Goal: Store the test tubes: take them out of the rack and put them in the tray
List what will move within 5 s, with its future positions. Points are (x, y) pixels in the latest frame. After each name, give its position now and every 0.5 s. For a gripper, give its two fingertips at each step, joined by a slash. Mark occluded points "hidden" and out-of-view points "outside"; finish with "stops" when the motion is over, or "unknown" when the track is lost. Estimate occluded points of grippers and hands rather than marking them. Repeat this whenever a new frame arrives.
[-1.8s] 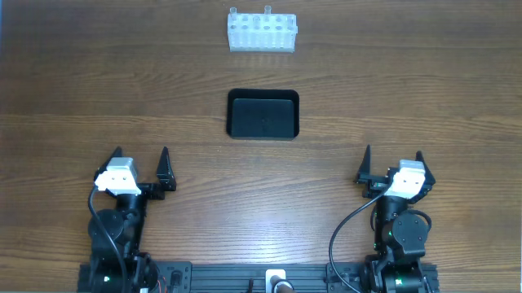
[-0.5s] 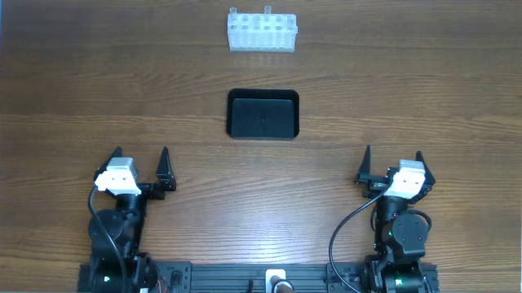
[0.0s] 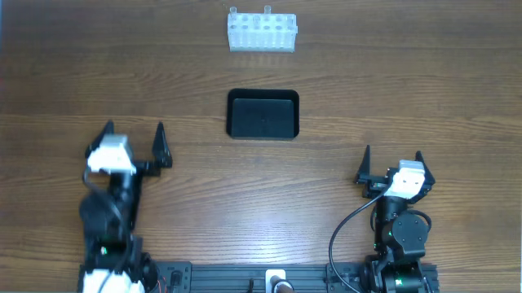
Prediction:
robot's left gripper: (113, 119)/(160, 120) (147, 29)/(192, 34) (201, 4)/(240, 6) (207, 8)/(245, 9) (212, 8)/(244, 9) (220, 8)/(247, 9) (226, 8)/(243, 9) (229, 9)/(244, 10) (234, 8)/(240, 8) (235, 7)/(239, 7) outside

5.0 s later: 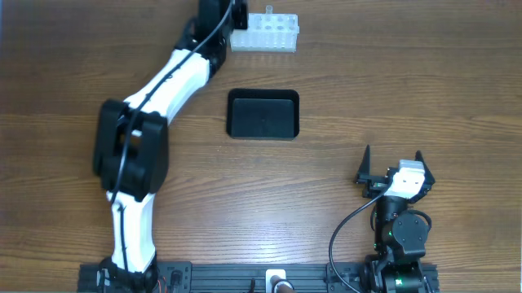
robot's left gripper: outside (224, 1)/(230, 2) (239, 74)/(244, 74) (241, 92)/(245, 92) (241, 96)/(245, 96) (239, 99)/(243, 99) (237, 97)/(247, 97) (224, 25)/(248, 23) (245, 21)/(268, 22) (253, 11)/(274, 12) (247, 11)/(265, 11)

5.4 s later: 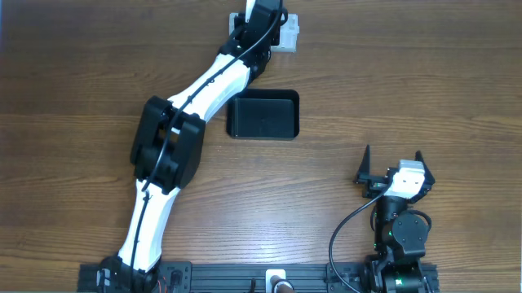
clear test tube: hidden hidden hidden hidden (244, 80) (251, 106) (251, 114) (248, 117) (246, 117) stops
robot's left gripper: (252, 13)/(266, 13) (257, 16)/(262, 16) (258, 14)/(262, 14) outside (238, 62)/(243, 61) (248, 91)/(252, 90) (249, 95)/(253, 95) (244, 98)/(250, 97) (235, 87)/(251, 86) (135, 8)/(176, 0) (110, 101)/(154, 100)

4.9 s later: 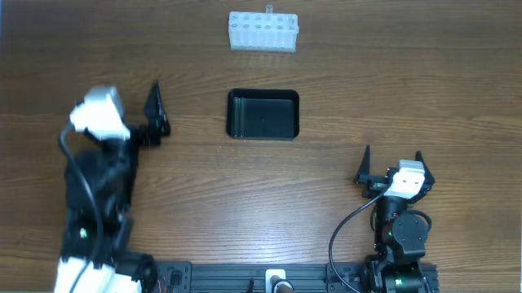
robot's left gripper: (110, 87)/(154, 85) (113, 132)/(158, 133) (130, 147)/(172, 149) stops
robot's right gripper: (370, 147)/(416, 152) (370, 147)/(416, 152) (370, 147)/(416, 152) (370, 147)/(416, 152) (370, 147)/(416, 152) (369, 146)/(415, 151) (354, 111)/(399, 113) (258, 72)/(298, 60) (234, 32)/(273, 26) (238, 23)/(275, 20) (244, 10)/(282, 9)

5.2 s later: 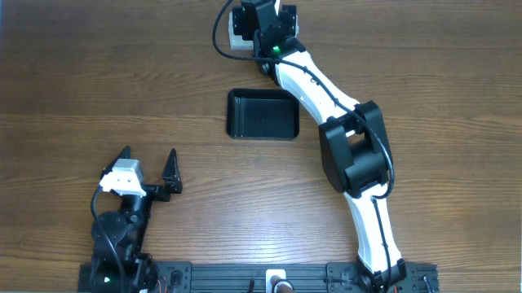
robot's right gripper: (243, 8)/(281, 7) (242, 11)/(279, 11) (249, 11)/(276, 11) (255, 11)/(278, 11) (259, 8)/(277, 8) (261, 7)/(278, 7) (264, 9)/(278, 9) (269, 9)/(273, 9) (269, 6)/(272, 6) outside (265, 45)/(268, 45)

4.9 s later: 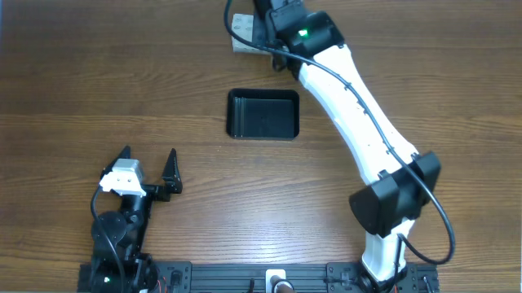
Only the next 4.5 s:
clear test tube: hidden (259, 98) (258, 110) (259, 117) stops
robot's right gripper: (271, 29)/(275, 29) (254, 82)/(258, 82) (257, 93)/(262, 93) (257, 96)/(265, 97) (246, 73)/(276, 73) (273, 1)/outside (277, 15)/(315, 12) (285, 19)/(306, 17) (287, 19)/(303, 17) (288, 19)/(299, 18)

